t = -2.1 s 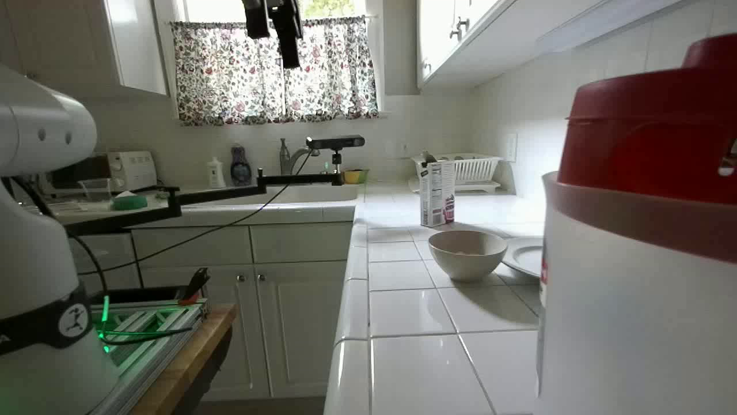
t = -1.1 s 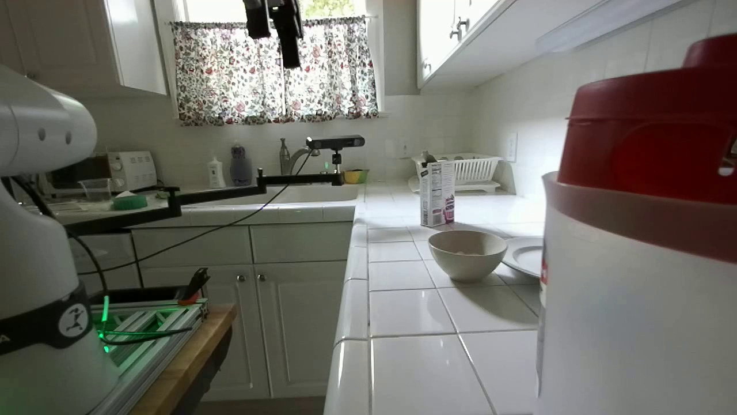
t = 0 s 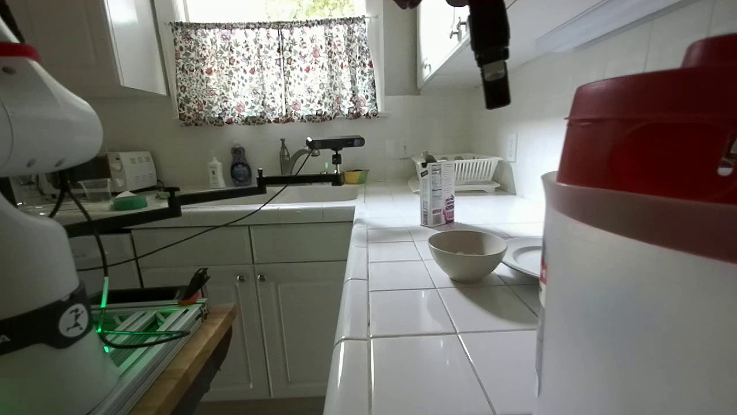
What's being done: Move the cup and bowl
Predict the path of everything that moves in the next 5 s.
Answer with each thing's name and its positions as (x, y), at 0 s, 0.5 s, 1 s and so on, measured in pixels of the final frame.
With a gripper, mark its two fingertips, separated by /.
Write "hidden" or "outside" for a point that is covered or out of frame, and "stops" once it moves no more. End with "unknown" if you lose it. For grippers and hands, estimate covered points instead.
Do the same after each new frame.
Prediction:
white canister with red lid: (643, 237) (643, 237) (643, 237) (643, 237) (643, 237) (643, 237) (647, 238) (652, 240) (657, 241) stops
gripper: (504, 106)/(502, 109) (534, 112)/(528, 112) (563, 179)/(526, 171) (591, 250)/(534, 232) (600, 252)/(539, 234) (606, 286)/(538, 260) (606, 314)/(534, 283) (618, 315)/(548, 288) (597, 315)/(571, 304) (595, 313)/(585, 309) (564, 251)/(555, 249)

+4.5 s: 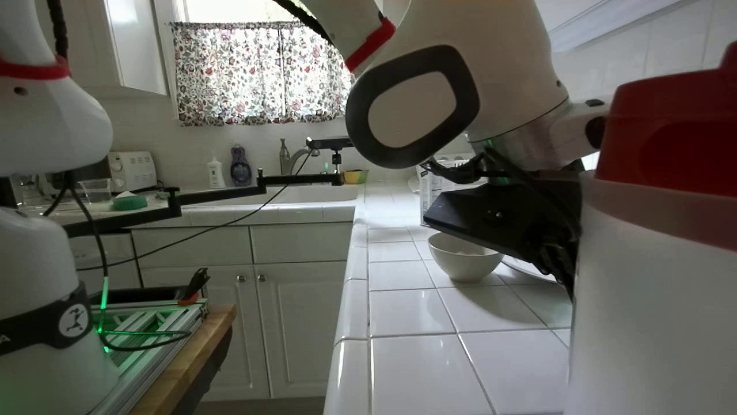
teal cup: hidden hidden hidden (463, 172) (427, 198) (408, 221) (410, 238) stops
gripper: (596, 313)/(586, 309) (557, 246)/(549, 245) (490, 192)/(484, 192) (445, 178)/(439, 179) (410, 206)/(405, 205) (390, 229)/(385, 228) (394, 244)/(389, 243) (401, 247)/(392, 245) (417, 253)/(386, 244) (441, 236)/(406, 215) (458, 250)/(436, 218)

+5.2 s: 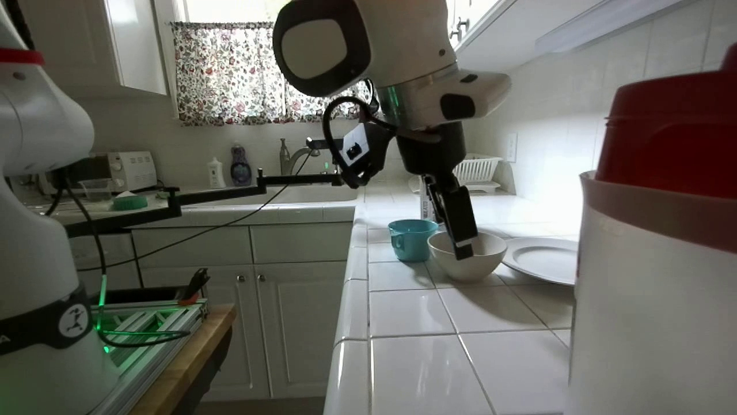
white bowl: (468, 254) (468, 254) (468, 254) (468, 254) (469, 254) (474, 258) (489, 267) (506, 278) (512, 280) stops
gripper: (465, 257)/(445, 223) (462, 272)/(443, 236) (477, 279)/(457, 243) (489, 280)/(475, 256) (483, 272)/(480, 267) (486, 268)/(484, 264) (503, 285)/(501, 281) (519, 299)/(517, 294) (522, 306)/(520, 301) (531, 314)/(519, 278) (522, 250)/(496, 210)

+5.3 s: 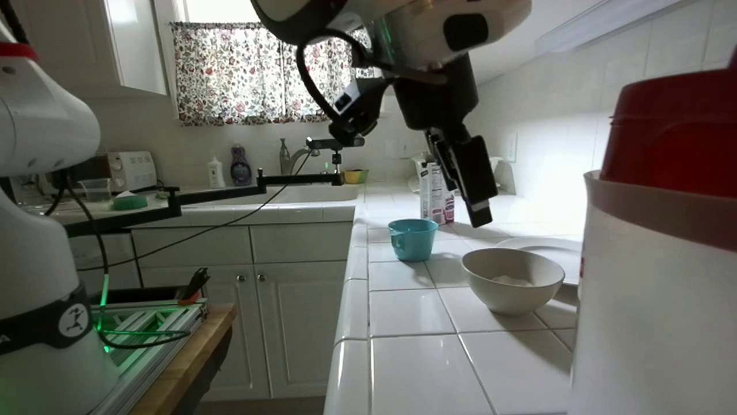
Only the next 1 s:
gripper: (482, 224)/(457, 191) (416, 202)/(395, 175) (408, 200)/(388, 174)

